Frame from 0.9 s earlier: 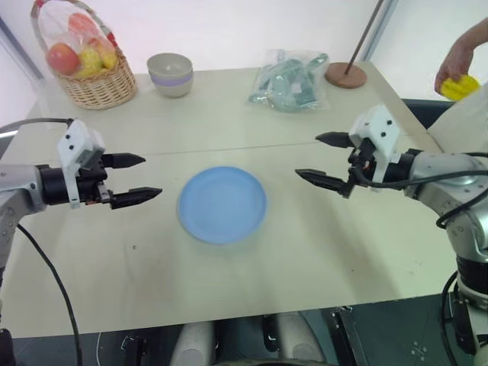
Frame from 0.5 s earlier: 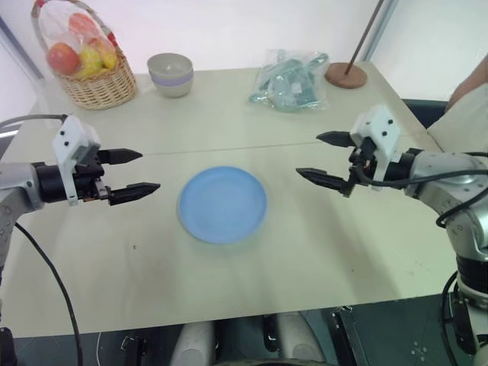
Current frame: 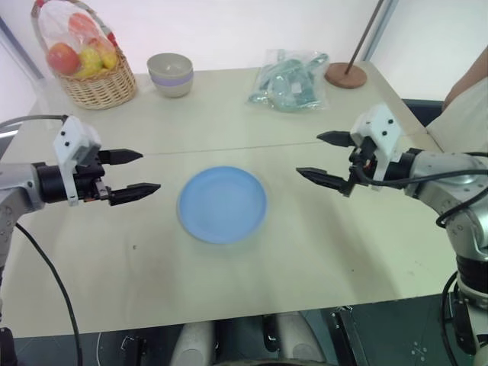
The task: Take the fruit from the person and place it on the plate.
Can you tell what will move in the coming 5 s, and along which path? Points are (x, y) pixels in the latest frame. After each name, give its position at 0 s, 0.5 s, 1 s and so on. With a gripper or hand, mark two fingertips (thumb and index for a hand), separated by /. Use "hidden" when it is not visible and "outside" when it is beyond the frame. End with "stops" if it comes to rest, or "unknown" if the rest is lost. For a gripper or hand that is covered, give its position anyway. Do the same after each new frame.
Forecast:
yellow starfruit: hidden (414, 45) (325, 58) (281, 68) (287, 69) (288, 69) (287, 65) (282, 81) (277, 102) (252, 160) (228, 186)
left gripper: (161, 185)/(143, 156) (165, 186)/(148, 156) (166, 184)/(149, 154) (168, 183)/(151, 153) (170, 186)/(153, 156) (169, 189)/(151, 159) (167, 188)/(149, 158) (165, 188)/(148, 158) (164, 188)/(147, 158) (161, 187)/(144, 157) (160, 194)/(144, 164)
right gripper: (296, 169)/(316, 136) (295, 170)/(316, 138) (293, 152)/(318, 122) (289, 110)/(325, 86) (281, 90)/(317, 69) (272, 84)/(305, 63) (275, 78)/(301, 62) (272, 94)/(295, 79) (268, 116)/(289, 100) (246, 174)/(264, 153) (224, 198)/(239, 179)
person's hand: outside (420, 34)/(389, 52) (325, 39)/(298, 60) (276, 45)/(251, 69) (281, 47)/(256, 72) (282, 47)/(258, 73) (280, 43)/(256, 70) outside outside outside outside

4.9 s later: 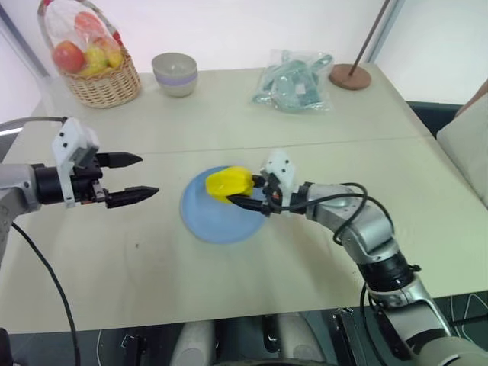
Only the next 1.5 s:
yellow starfruit: (230, 185) (222, 191) (221, 194) (220, 197)
left gripper: (159, 189)/(143, 159) (160, 212)/(148, 181) (157, 214)/(145, 182) (155, 216)/(143, 184)
right gripper: (226, 197)/(240, 178) (218, 202)/(232, 185) (253, 200)/(266, 172) (281, 198)/(293, 162)

